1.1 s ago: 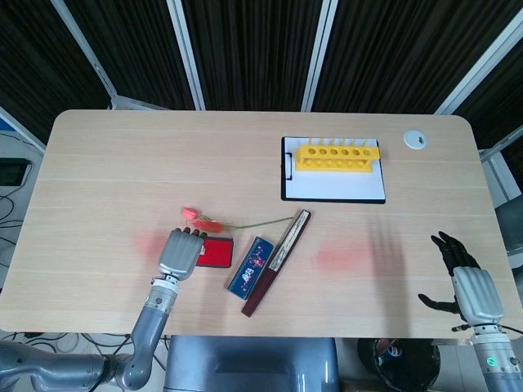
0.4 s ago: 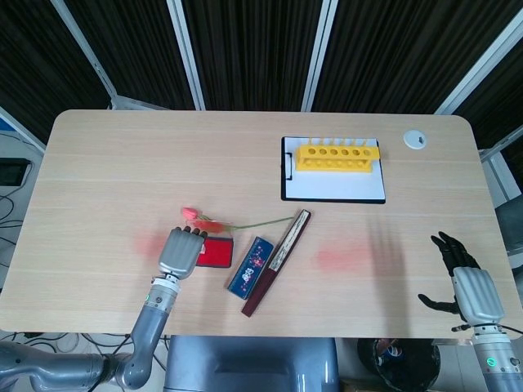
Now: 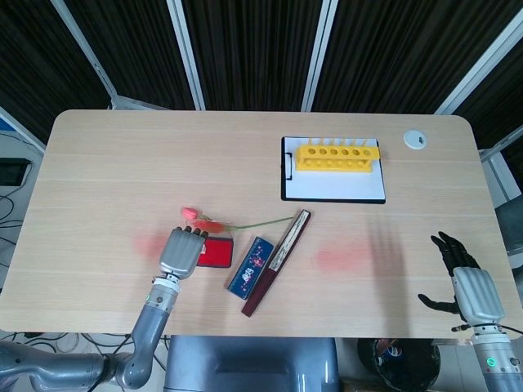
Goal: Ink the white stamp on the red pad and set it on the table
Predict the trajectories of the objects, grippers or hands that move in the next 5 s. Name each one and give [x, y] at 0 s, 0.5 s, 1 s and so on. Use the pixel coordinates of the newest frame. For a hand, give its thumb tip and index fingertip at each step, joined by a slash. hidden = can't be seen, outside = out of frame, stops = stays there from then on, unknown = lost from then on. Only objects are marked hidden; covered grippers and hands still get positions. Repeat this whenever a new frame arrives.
white stamp: [198, 247] [199, 248] [199, 250] [201, 250] [202, 252] [202, 251] [201, 248] [172, 242] [151, 237] [151, 238] [156, 241]
left robot hand: [197, 251]/[203, 239] [199, 252]/[205, 240] [199, 253]/[205, 241] [201, 254]/[207, 241] [201, 255]/[208, 243] [200, 254]/[208, 242] [200, 251]/[206, 240] [171, 245]/[175, 234] [149, 241]/[151, 229] [150, 241]/[151, 230] [154, 244]/[156, 232]

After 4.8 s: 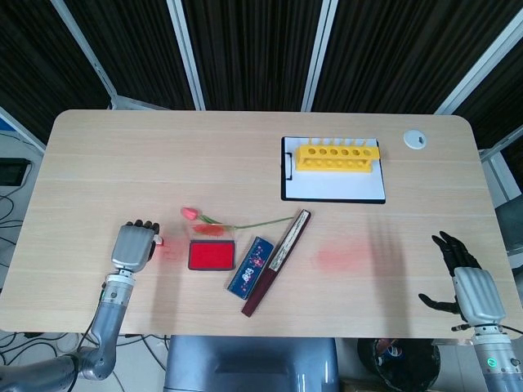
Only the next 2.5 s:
left robot hand: [154, 243]/[155, 232] [155, 245]/[158, 233] [157, 246]/[159, 234] [156, 247]/[159, 232] [154, 252]/[162, 213] [121, 257]/[123, 204]

